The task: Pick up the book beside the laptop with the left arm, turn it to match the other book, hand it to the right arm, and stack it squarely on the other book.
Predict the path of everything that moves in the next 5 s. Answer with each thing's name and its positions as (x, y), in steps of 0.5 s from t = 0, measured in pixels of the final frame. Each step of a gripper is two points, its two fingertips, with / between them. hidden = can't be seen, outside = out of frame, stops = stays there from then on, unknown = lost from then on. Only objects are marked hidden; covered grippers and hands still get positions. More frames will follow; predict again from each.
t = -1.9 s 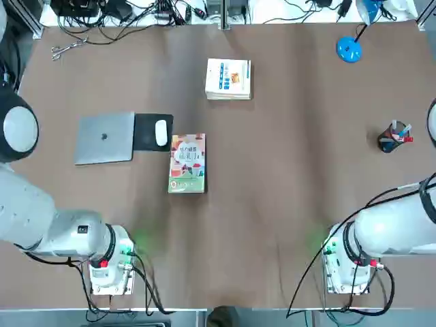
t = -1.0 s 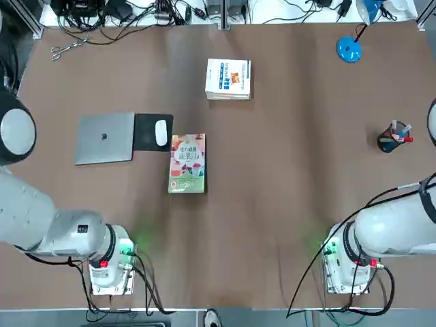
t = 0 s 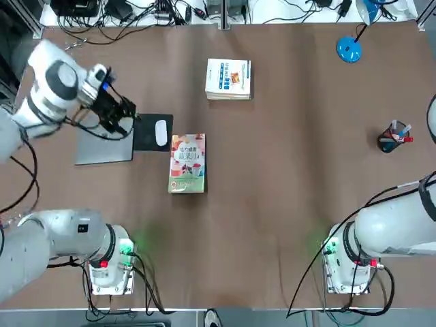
colorful pink and green book: (187, 163) (187, 163) (187, 163) (187, 163) (187, 163) (188, 163) (189, 161) (191, 152) (192, 133) (191, 106) (188, 84)
left gripper: (138, 119)/(127, 135) (148, 134)/(139, 149) (158, 149)/(150, 163) (167, 163)/(160, 176) (174, 165)/(166, 178) (178, 165)/(171, 176) (178, 168)/(174, 172) (179, 159)/(177, 162) (179, 134)/(177, 137) (179, 106)/(177, 109) (174, 83)/(172, 86)

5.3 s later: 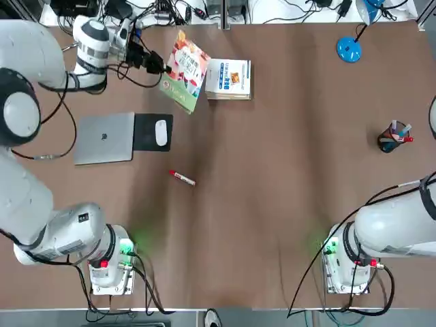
colorful pink and green book: (185, 71) (188, 55) (195, 48) (206, 52) (215, 59) (219, 65) (221, 71) (221, 77) (220, 77) (221, 72) (222, 67)
left gripper: (171, 69)/(169, 72) (174, 51)/(172, 53) (181, 42)/(179, 44) (193, 47)/(191, 49) (202, 53)/(200, 55) (206, 59)/(204, 61) (208, 65)/(206, 67) (208, 70)/(206, 72) (207, 70)/(205, 72) (209, 65)/(207, 67) (211, 61)/(209, 63)
right gripper: outside outside outside outside outside outside outside (334, 12)/(336, 14) (318, 12)/(320, 14) (312, 15)/(314, 16) (307, 18)/(309, 19)

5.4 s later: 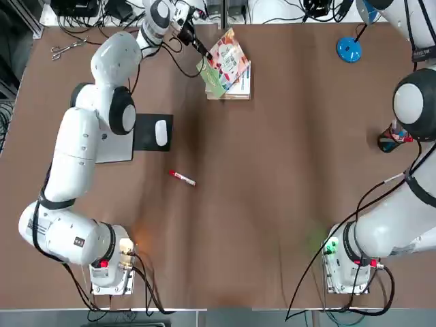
colorful pink and green book: (223, 63) (224, 67) (226, 69) (227, 72) (226, 73) (225, 74) (225, 74) (225, 74) (225, 74) (227, 73) (229, 71)
left gripper: (212, 57)/(210, 59) (214, 61)/(211, 63) (215, 64)/(212, 66) (213, 67)/(208, 69) (197, 53)/(194, 56) outside outside outside outside outside outside
right gripper: (302, 20)/(304, 22) (301, 21)/(303, 23) (298, 23)/(300, 25) (290, 26)/(292, 27) (270, 26)/(272, 27) (251, 38)/(254, 40) (234, 53)/(236, 55) (216, 69)/(218, 70) (213, 73)/(215, 74) (214, 71)/(216, 72) (218, 66)/(220, 67)

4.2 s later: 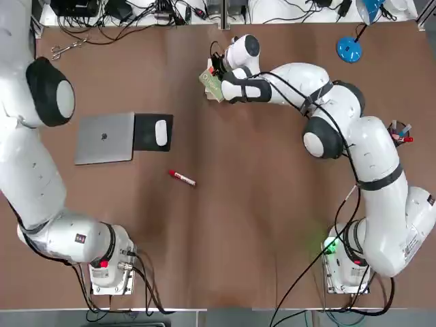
right gripper: (212, 74)/(214, 75) (216, 69)/(218, 70) (219, 64)/(221, 66) (222, 61)/(224, 62) (224, 54)/(226, 56) (232, 43)/(234, 44) (243, 50)/(245, 51) (243, 58)/(245, 59) (242, 64)/(244, 65) (241, 66)/(243, 68) (239, 69)/(241, 70)

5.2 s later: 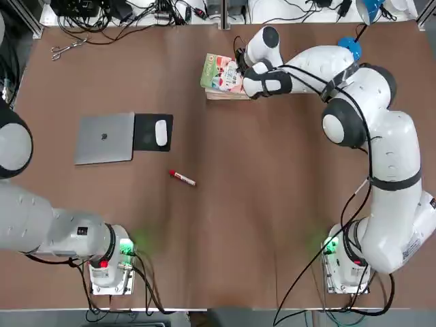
right gripper: (237, 70)/(239, 72) (238, 69)/(240, 71) (238, 69)/(240, 70) (235, 68)/(237, 69) (226, 67)/(228, 68) (217, 65)/(219, 67) (213, 68)/(215, 69) (212, 72)/(214, 74) stops

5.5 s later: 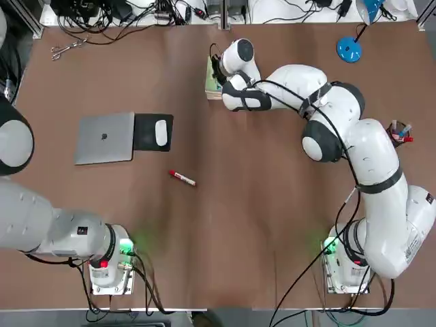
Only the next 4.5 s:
right gripper: (213, 76)/(215, 77) (213, 76)/(215, 78) (214, 73)/(216, 75) (231, 53)/(233, 55) (253, 28)/(255, 30) (275, 3)/(277, 5) (305, 1)/(307, 3) outside outside outside

